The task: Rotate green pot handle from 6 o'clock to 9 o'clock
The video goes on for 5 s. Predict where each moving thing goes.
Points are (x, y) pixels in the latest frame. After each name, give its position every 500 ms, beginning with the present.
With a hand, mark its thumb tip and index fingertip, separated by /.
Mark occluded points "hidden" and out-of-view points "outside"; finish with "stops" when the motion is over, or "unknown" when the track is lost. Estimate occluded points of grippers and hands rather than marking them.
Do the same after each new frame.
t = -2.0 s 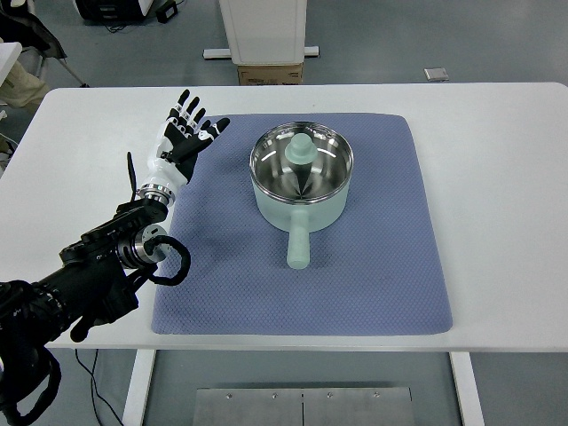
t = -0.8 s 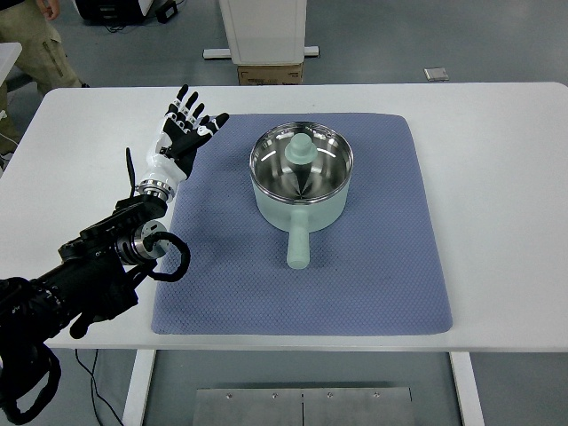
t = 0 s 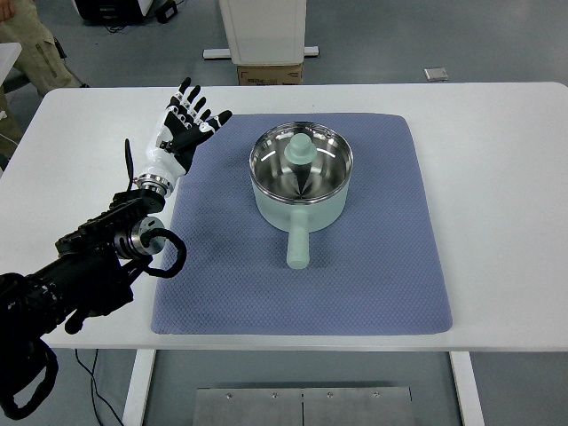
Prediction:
black and white robot hand: (231, 113)/(209, 111) (220, 91)/(198, 79) (226, 79)/(209, 52) (243, 90)/(229, 46) (264, 106)/(257, 45) (280, 133)/(286, 51) (282, 169)/(306, 75) (276, 209)/(331, 120) (267, 241)/(344, 166) (262, 262)/(347, 205) (266, 276)/(358, 237)

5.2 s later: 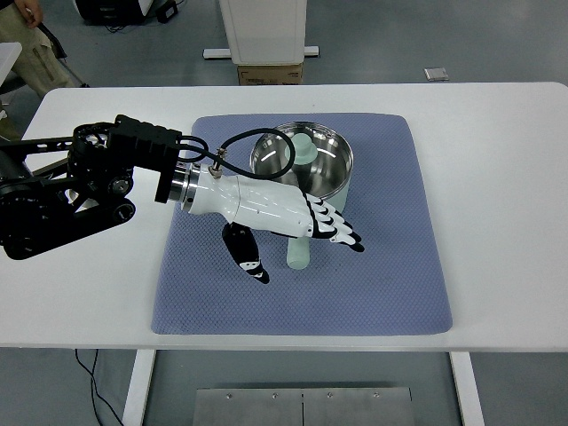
green pot with lid: (301, 182) (301, 182) (301, 182) (301, 182) (300, 182) (299, 182) (296, 181) (294, 180) (291, 179) (287, 177) (284, 175)
black and white robot hand: (267, 282)/(363, 249) (258, 292)/(355, 274) (253, 298)/(347, 285) (247, 304)/(339, 295) (243, 303)/(334, 294) (233, 292)/(322, 288) (214, 282)/(301, 282) (199, 272)/(286, 272) (179, 264)/(266, 266) (162, 253)/(249, 255) (149, 242)/(235, 243)

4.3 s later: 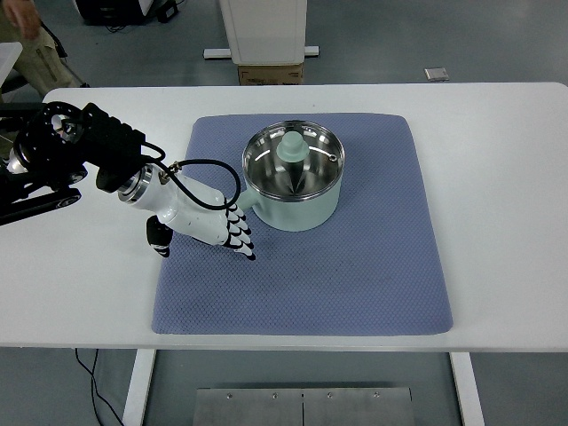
black and white robot hand: (167, 256)/(254, 259) (154, 246)/(240, 247) (141, 236)/(226, 235) (130, 228)/(215, 226) (126, 226)/(210, 223) (143, 244)/(227, 242) (195, 271)/(281, 256) (263, 266)/(351, 219) (310, 218)/(377, 137) (310, 147)/(331, 70) (281, 104)/(273, 54)

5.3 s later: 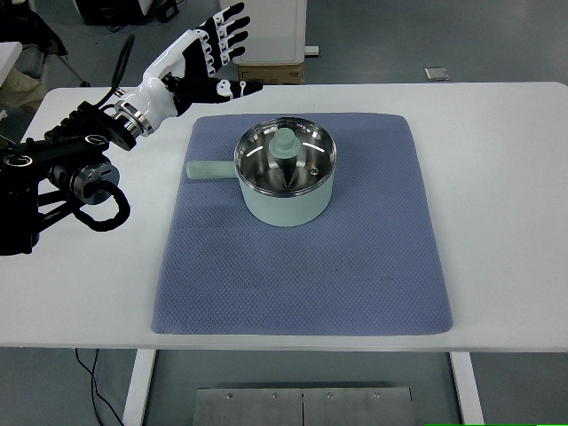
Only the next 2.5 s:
black and white robot hand: (262, 86)/(244, 50) (237, 80)/(211, 56) (216, 95)/(188, 83) (217, 101)/(188, 96) (221, 106)/(192, 103) (226, 116)/(198, 113)

